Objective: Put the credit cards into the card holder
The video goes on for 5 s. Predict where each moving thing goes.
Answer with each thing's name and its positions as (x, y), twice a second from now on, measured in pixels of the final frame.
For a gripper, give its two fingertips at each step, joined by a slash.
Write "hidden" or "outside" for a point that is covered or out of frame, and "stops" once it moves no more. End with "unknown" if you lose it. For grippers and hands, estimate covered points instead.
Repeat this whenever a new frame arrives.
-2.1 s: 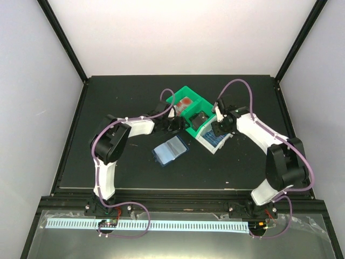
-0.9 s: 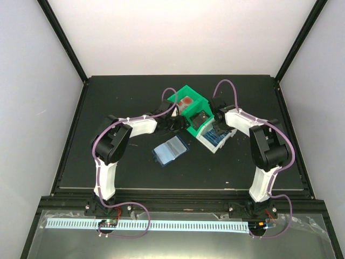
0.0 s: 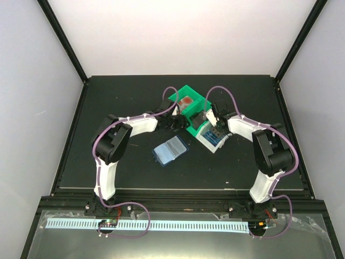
blue credit card: (216, 135) (216, 135) (217, 134) (218, 133) (218, 132) (218, 132) (218, 132) (218, 131) (219, 130) stops
left gripper: (190, 123)/(189, 126) (190, 123)/(189, 126) (190, 123)/(189, 126) (190, 123)/(189, 126) (192, 122)/(191, 125) (194, 121)/(193, 124) stops
right gripper: (213, 133)/(218, 137) (214, 131)/(219, 136) (214, 130)/(220, 134) (215, 129)/(220, 133) (215, 128)/(221, 133) (216, 128)/(221, 133) (216, 129)/(221, 133) (216, 128)/(221, 133) (219, 126)/(224, 130) (220, 124)/(225, 128) (220, 124)/(225, 128)

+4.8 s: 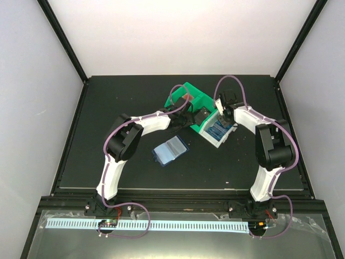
blue credit card: (220, 128) (219, 129) (210, 135) (198, 142) (185, 149) (169, 142) (172, 147) (172, 148) (171, 149) stops
left gripper: (195, 120)/(194, 124) (195, 120)/(193, 124) (185, 129)/(183, 134) (173, 139)/(170, 147) (161, 150)/(158, 159) (160, 154)/(158, 161) (158, 152)/(156, 159) stops
right gripper: (220, 123)/(225, 127) (220, 125)/(225, 130) (210, 132)/(214, 136) (198, 140)/(201, 144) (184, 148)/(186, 151) (169, 141)/(170, 144) (171, 145)/(172, 148) (171, 147)/(172, 150) (169, 149)/(171, 151) (167, 151)/(169, 154) (165, 150)/(167, 152)

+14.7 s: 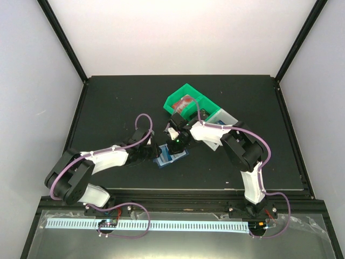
blue credit card: (165, 154) (165, 154) (165, 154) (165, 154) (167, 154) (171, 152) stops
blue card holder: (171, 154) (171, 154) (171, 154) (171, 154) (173, 153) (176, 151) stops
left gripper: (162, 151)/(159, 156) (161, 149)/(158, 156) (161, 150)/(158, 156) (161, 151)/(158, 156) (163, 150)/(160, 156) (169, 148)/(165, 154) (174, 147)/(170, 152) (174, 147)/(170, 152) (173, 147)/(169, 152) (169, 147)/(166, 152) (157, 146)/(156, 152)
right gripper: (169, 153)/(171, 155) (169, 153)/(171, 155) (169, 153)/(171, 155) (169, 153)/(171, 155) (171, 151)/(174, 153) (175, 148)/(178, 151) (180, 145)/(182, 148) (179, 148)/(182, 151) (177, 149)/(180, 152) (175, 150)/(178, 153) (168, 153)/(171, 156)

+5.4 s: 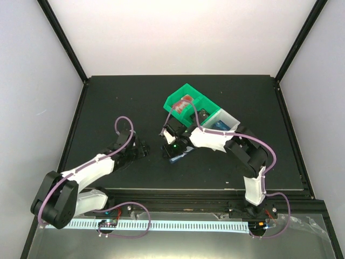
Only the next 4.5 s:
blue credit card: (174, 153) (171, 154) (167, 154) (163, 153) hidden hidden hidden hidden hidden hidden
blue card holder: (178, 149) (176, 150) (173, 151) (168, 152) (171, 149) (174, 148) (174, 148) (174, 148) (175, 148) (176, 145)
left gripper: (148, 146)/(149, 153) (147, 146)/(149, 153) (146, 146)/(147, 153) (149, 147)/(149, 152) (153, 147)/(153, 151) (161, 148)/(161, 152) (167, 148)/(167, 153) (170, 147)/(169, 152) (172, 146)/(171, 151) (174, 145)/(173, 149)
right gripper: (163, 155)/(167, 158) (162, 152)/(165, 155) (156, 148)/(159, 152) (155, 143)/(157, 147) (174, 142)/(176, 144) (184, 143)/(186, 146) (180, 142)/(183, 147) (176, 144)/(178, 149) (175, 147)/(178, 151) (179, 144)/(181, 148)

